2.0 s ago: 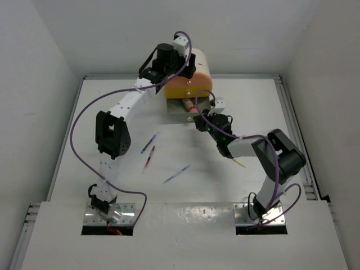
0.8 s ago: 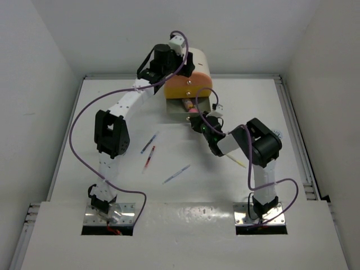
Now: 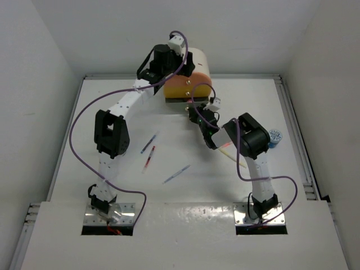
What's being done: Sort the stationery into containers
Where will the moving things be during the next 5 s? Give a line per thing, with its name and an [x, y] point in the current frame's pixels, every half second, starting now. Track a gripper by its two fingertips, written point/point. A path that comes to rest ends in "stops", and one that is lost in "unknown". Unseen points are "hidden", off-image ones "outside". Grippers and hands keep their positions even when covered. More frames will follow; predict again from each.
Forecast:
left gripper: [189, 76]/[194, 67] [189, 76]/[194, 67] [189, 75]/[194, 66] [188, 75]/[195, 66] [187, 74]/[194, 65] [184, 73]/[192, 64] [181, 73]/[189, 65] stops
right gripper: [190, 113]/[189, 108] [188, 110]/[187, 104] [187, 109]/[186, 102] [186, 109]/[184, 101] [189, 106]/[184, 96] [190, 104]/[184, 95] [189, 102]/[183, 95] [187, 98]/[184, 92] stops

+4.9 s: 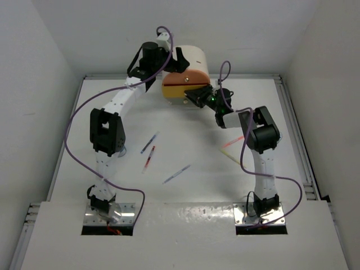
left gripper: [181, 73]/[189, 65] [181, 73]/[189, 65] [181, 73]/[189, 65] [180, 71]/[189, 63] [180, 69]/[189, 59] [163, 73]/[171, 63] [119, 109]/[128, 95] [117, 148]/[131, 129] [118, 147]/[131, 127] [119, 146]/[130, 126] [119, 149]/[129, 129]
right gripper: [186, 96]/[184, 91] [187, 101]/[185, 96] [187, 105]/[186, 101] [191, 109]/[188, 103] [197, 114]/[193, 105] [217, 111]/[208, 103] [263, 104]/[245, 103] [278, 122]/[263, 125] [282, 121]/[268, 126] [285, 120]/[272, 125] [285, 121]/[272, 127]

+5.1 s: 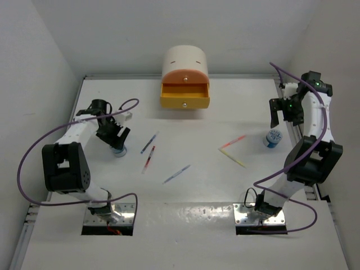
blue round jar: [273, 138] [273, 138] [273, 138] [273, 138] [273, 138] [272, 137] [264, 118] [226, 83] [205, 79] [199, 84] [197, 88]
blue round jar: [118, 147] [119, 146] [124, 146] [125, 145] [125, 145] [125, 145] [126, 145] [128, 144] stops
left gripper: [119, 150]/[129, 130] [121, 148]/[130, 128] [125, 147]/[133, 127] [126, 147]/[134, 127] [127, 146]/[134, 126] [127, 146]/[134, 126] [127, 146]/[135, 126] [129, 145]/[135, 125] stops
right gripper: [285, 121]/[272, 128] [286, 124]/[273, 131] [286, 127]/[274, 135] [284, 130]/[271, 137] [282, 133]/[268, 139] [279, 135]/[264, 140] [271, 117]/[259, 122] [233, 92]/[224, 89] [210, 88]/[202, 82] [203, 92]/[195, 85] [200, 95]/[193, 88]

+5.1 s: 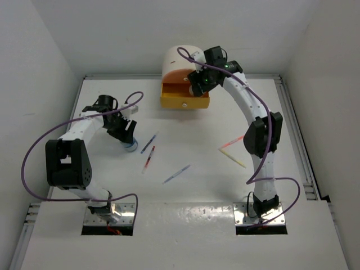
blue round jar: [129, 143] [130, 136] [132, 116] [160, 88] [173, 86] [174, 90] [176, 91] stops
left gripper: [130, 143]/[136, 123] [130, 138]/[135, 120] [129, 122]/[134, 112] [155, 96]/[161, 87] [169, 92]/[176, 84] [171, 95]/[178, 87] [175, 95]/[181, 87] [177, 94]/[184, 83] [174, 82]/[181, 73] [179, 72]/[185, 63] [186, 74]/[191, 66]
right gripper: [200, 96]/[192, 88] [202, 93]/[193, 88] [208, 84]/[196, 86] [229, 82]/[217, 84] [237, 82]/[225, 84] [237, 84]/[224, 87] [236, 86]/[223, 88] [236, 87]/[223, 89] [236, 92]/[222, 92] [223, 109]/[216, 100] [204, 117]/[201, 106]

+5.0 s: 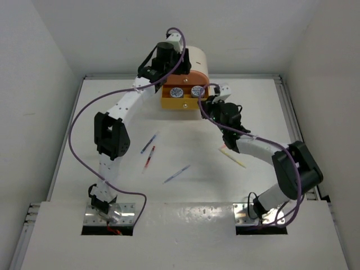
yellow drawer: [186, 97] [186, 97] [186, 96] [187, 91] [186, 89] stops
left gripper: [186, 74]/[191, 66] [187, 75]/[193, 67] [188, 75]/[194, 67] [188, 75]/[194, 67] [187, 74]/[193, 67] [185, 74]/[191, 66] [182, 74]/[190, 66] [180, 74]/[189, 67] stops
right gripper: [204, 117]/[201, 106] [198, 125]/[194, 115] [195, 118]/[192, 109] [195, 110]/[192, 102] [195, 110]/[191, 102] [195, 110]/[192, 100] [194, 103]/[191, 94] [193, 96]/[190, 88] [191, 90]/[188, 82] [187, 89]/[184, 83] [187, 85]/[184, 79]

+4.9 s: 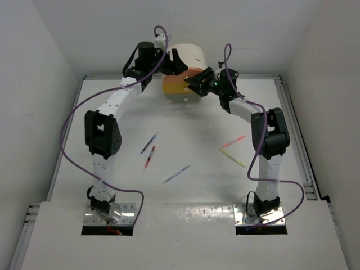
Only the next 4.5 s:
orange drawer: [186, 75] [186, 75] [186, 75] [187, 79] [188, 84] stops
left gripper: [177, 75]/[187, 67] [177, 75]/[188, 67] [177, 75]/[188, 67] [177, 74]/[188, 67] [177, 74]/[188, 67] [178, 73]/[188, 66] [170, 75]/[181, 67] [140, 96]/[148, 88] [133, 121]/[138, 115] [142, 136]/[145, 130]
right gripper: [187, 87]/[184, 80] [185, 81]/[184, 76] [185, 79]/[182, 75] [186, 89]/[184, 84] [188, 97]/[184, 91] [189, 102]/[184, 94] [197, 109]/[190, 101] [220, 127]/[211, 119] [234, 146]/[225, 134] [238, 155]/[229, 138]

